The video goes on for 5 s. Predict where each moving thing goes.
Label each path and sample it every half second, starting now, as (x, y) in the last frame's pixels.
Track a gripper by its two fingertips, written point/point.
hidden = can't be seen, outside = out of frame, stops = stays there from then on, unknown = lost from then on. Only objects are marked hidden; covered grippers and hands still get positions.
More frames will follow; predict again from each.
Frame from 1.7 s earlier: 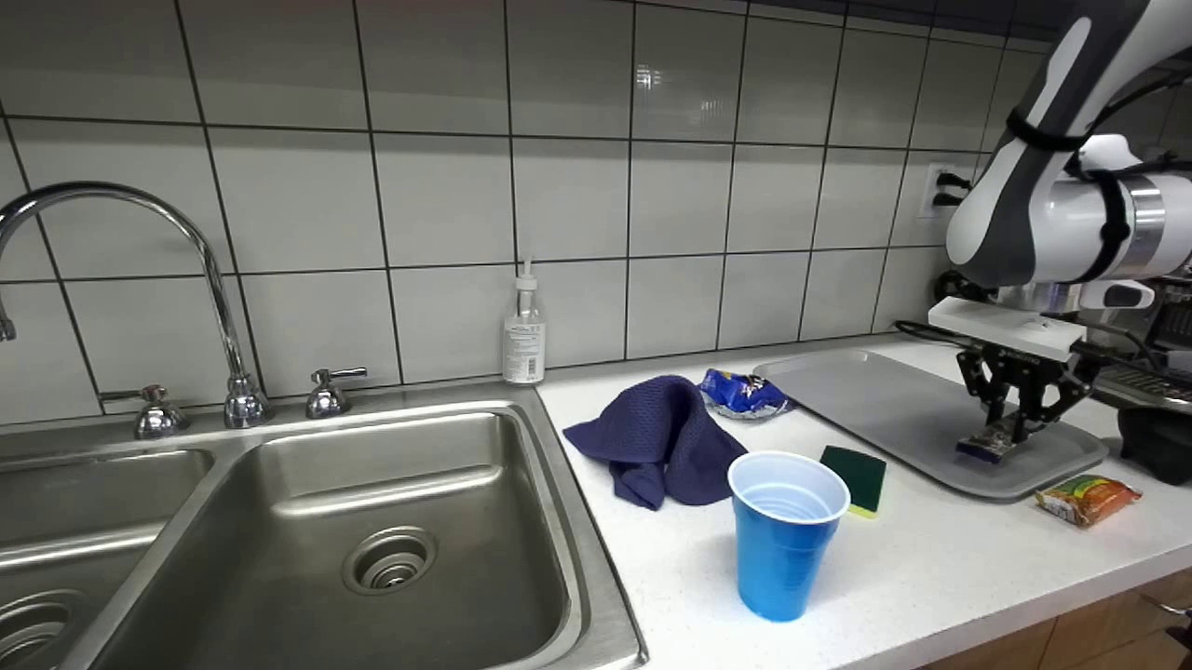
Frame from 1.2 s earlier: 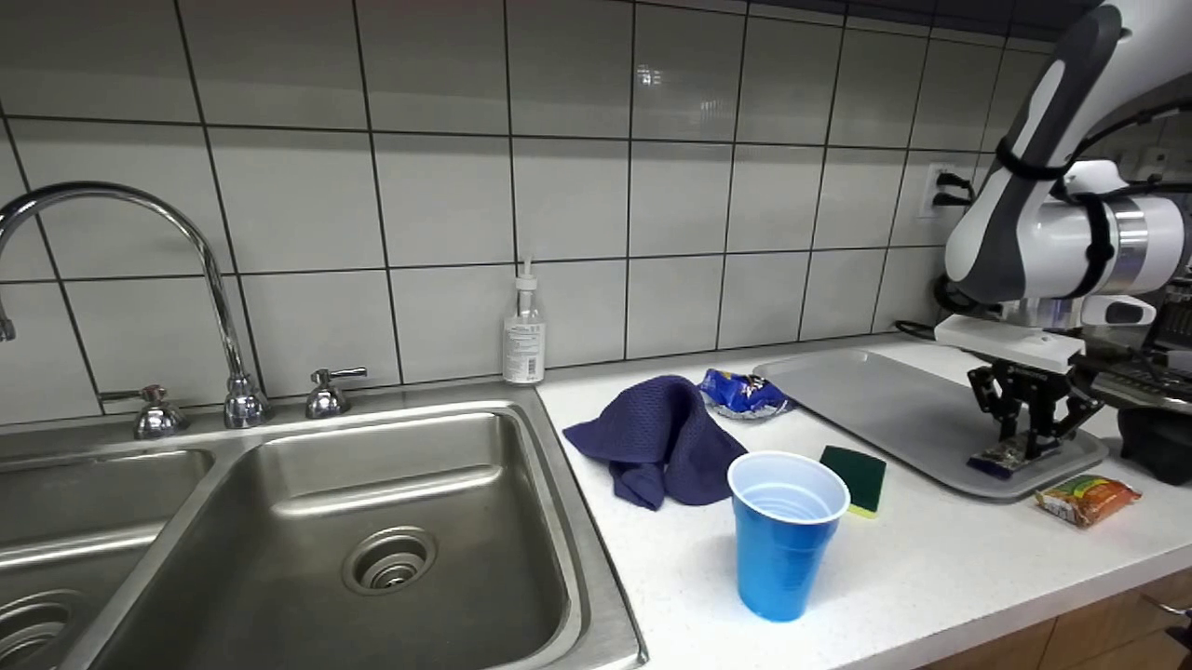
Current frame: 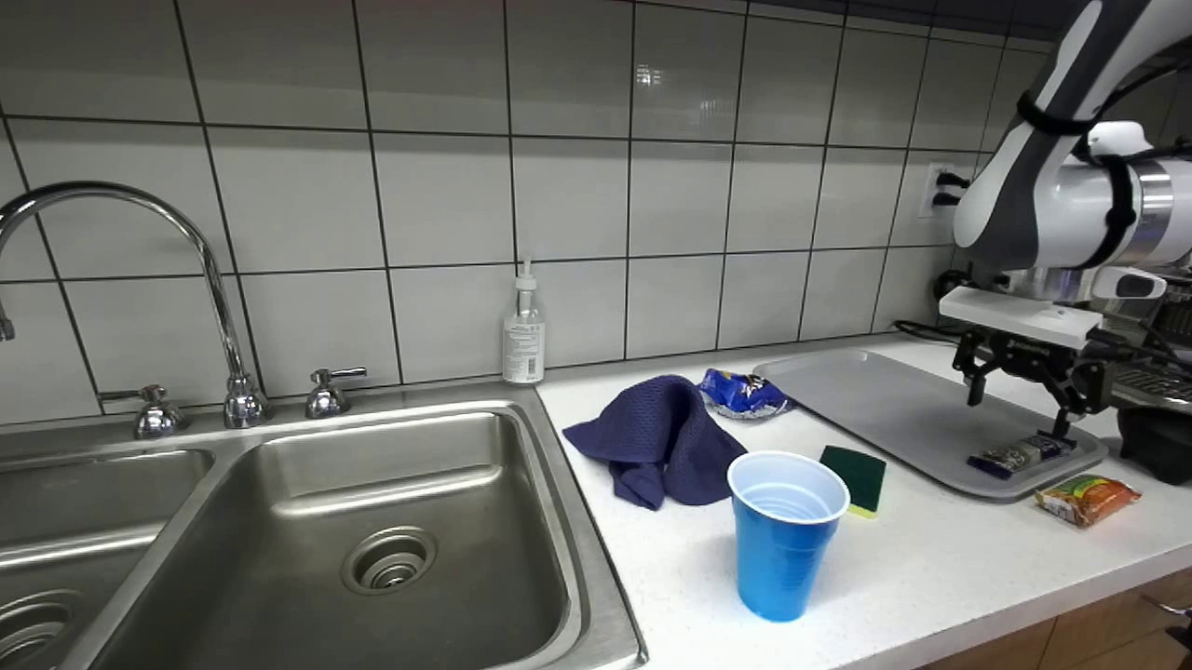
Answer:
gripper: (1058, 435)/(978, 407) (1042, 422)/(955, 394) (1037, 410)/(943, 380) (1037, 411)/(943, 381) (1028, 409)/(935, 380) (999, 385)/(909, 360) (981, 363)/(894, 343) (949, 368)/(868, 353) (924, 374)/(850, 366) (889, 377)/(820, 374) (856, 384)/(790, 387)

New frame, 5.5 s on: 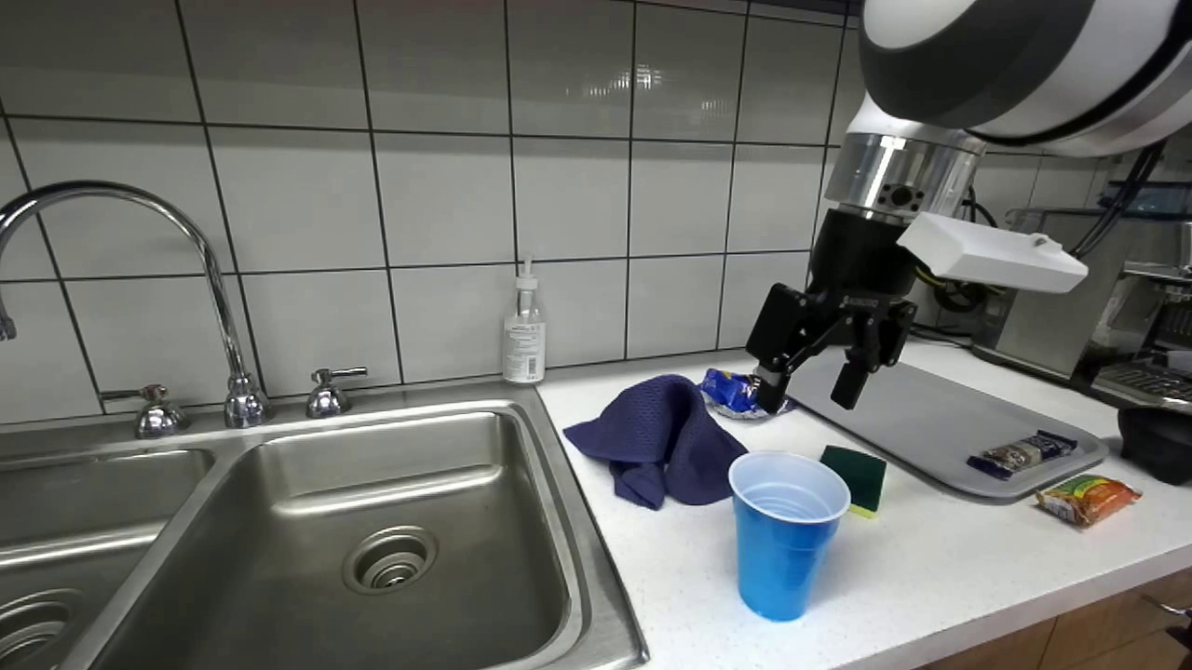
blue plastic cup: (784, 530) (784, 530) (784, 530) (784, 530) (784, 530) (784, 530) (784, 530) (784, 530) (783, 528) (782, 523) (783, 506)
gripper: (836, 402)/(770, 409) (823, 432)/(753, 440) (817, 456)/(747, 466) (826, 475)/(757, 485) (845, 497)/(776, 507) (861, 516)/(791, 524) (873, 523)/(801, 528) (864, 496)/(791, 494) (856, 487)/(788, 484) (828, 490)/(802, 489) (814, 481)/(811, 481)

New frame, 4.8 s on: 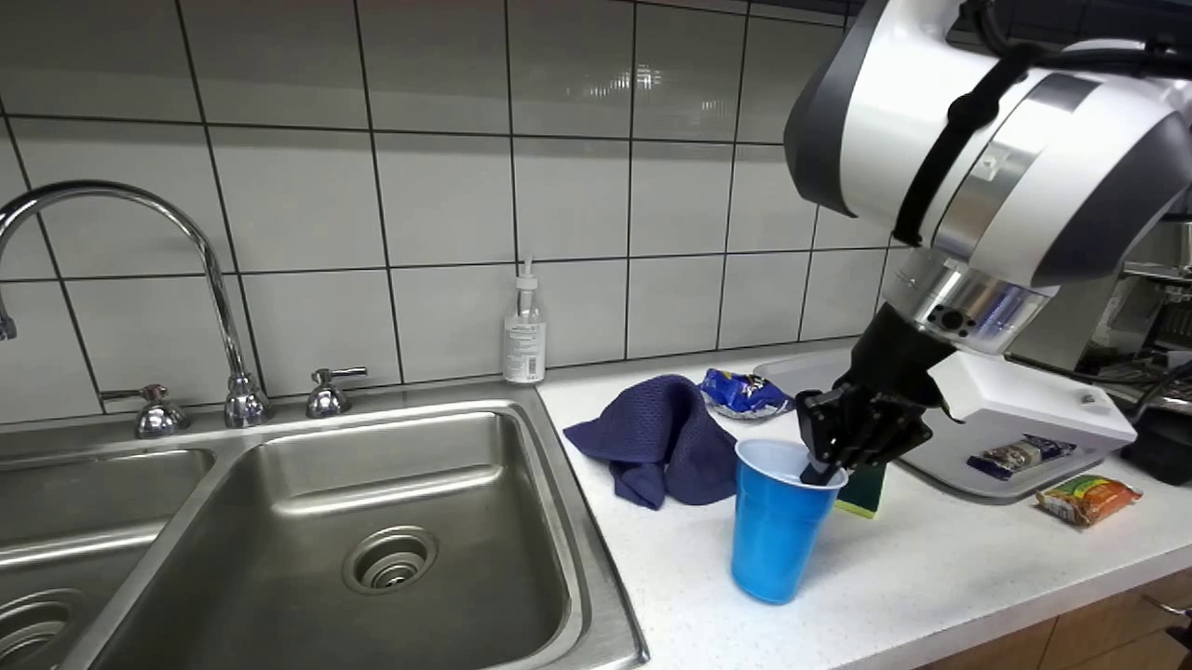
blue plastic cup: (782, 517) (784, 488) (799, 434) (833, 394) (866, 363) (908, 363) (950, 363) (989, 362) (986, 351) (987, 359) (990, 369)
gripper: (815, 488)/(812, 488) (816, 462)/(813, 461) (836, 416)/(833, 415) (871, 381)/(868, 380) (906, 355)/(903, 354) (947, 349)/(944, 347) (991, 357)/(987, 356) (1033, 357)/(1030, 356) (1030, 344)/(1027, 343) (1019, 349)/(1016, 348) (1024, 355)/(1020, 354)

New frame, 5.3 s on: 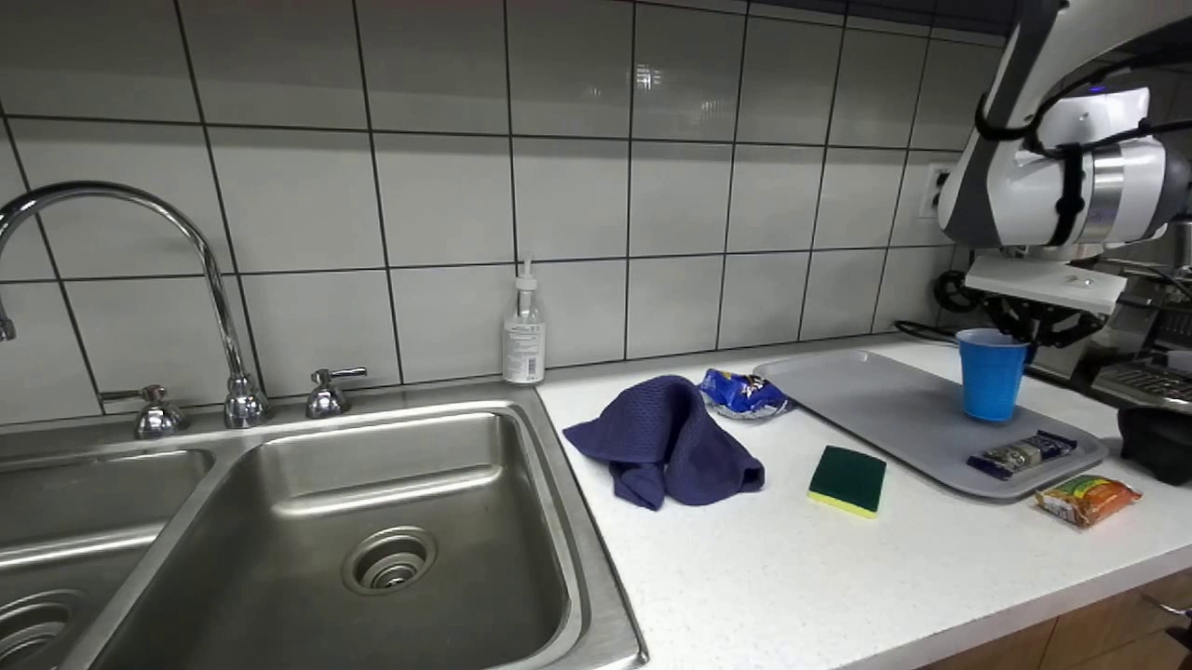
gripper: (1031, 361)/(1028, 360) (1036, 365)/(1033, 364) (1034, 366)/(1031, 366) (1039, 371)/(1027, 369) (1064, 372)/(1006, 360) (1082, 352)/(1003, 334) (1090, 340)/(1009, 321) (1069, 339)/(989, 317) (1040, 349)/(959, 326) (1002, 358)/(922, 334) (953, 355)/(875, 332)

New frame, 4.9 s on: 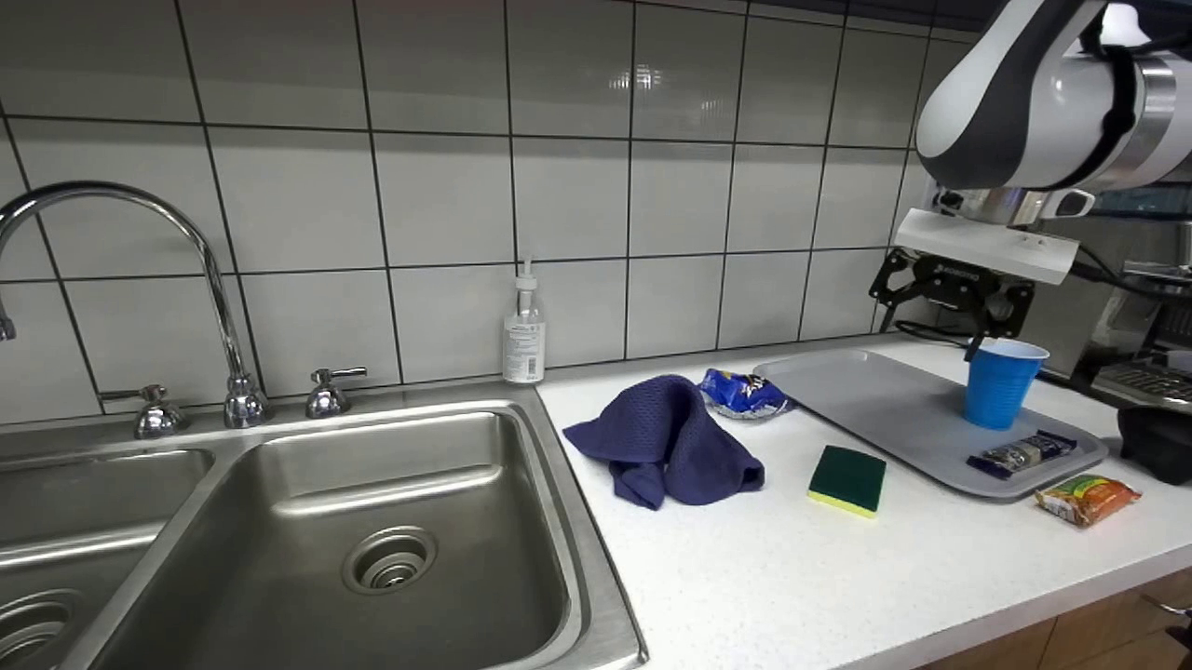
gripper: (965, 355)/(887, 332) (926, 349)/(849, 328) (920, 350)/(843, 329) (917, 349)/(841, 328) (879, 347)/(804, 328) (810, 347)/(737, 329) (777, 357)/(707, 342) (756, 356)/(690, 346) (730, 357)/(663, 349) (720, 367)/(652, 365) (716, 376)/(652, 380)

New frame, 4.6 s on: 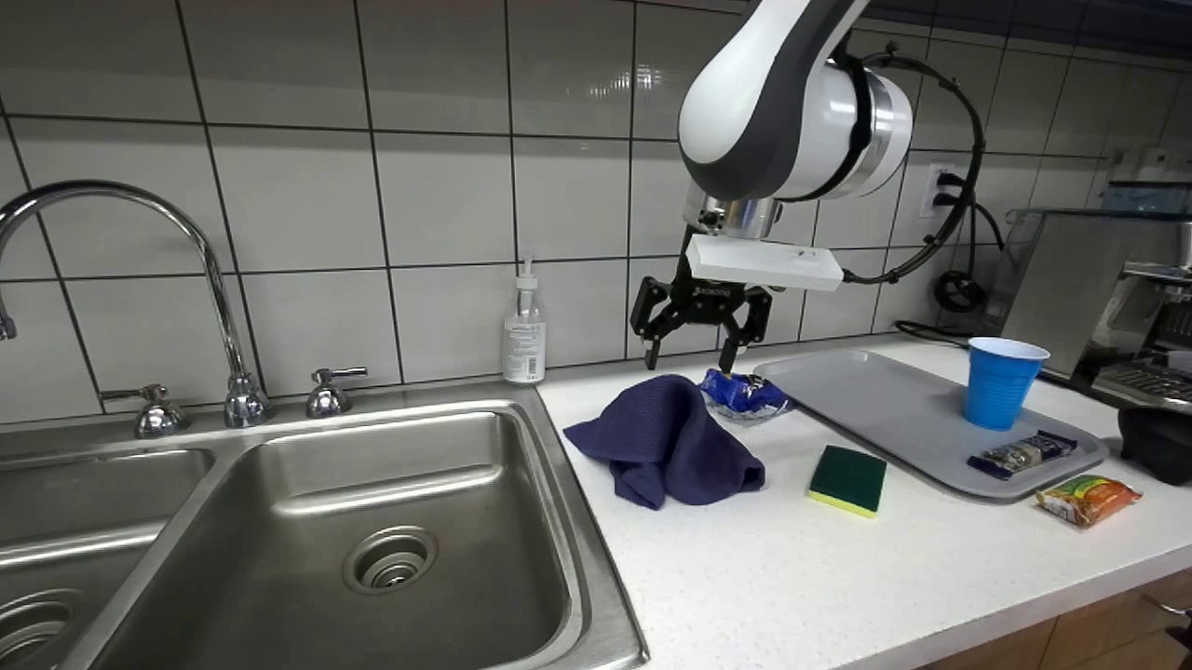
gripper: (719, 368)/(652, 367) (717, 378)/(653, 384) (721, 382)/(659, 389) (721, 383)/(659, 390) (707, 390)/(644, 397) (697, 397)/(633, 405) (695, 398)/(631, 404) (689, 404)/(637, 409) (669, 413)/(655, 414) (663, 410)/(658, 410) (662, 383)/(657, 383)

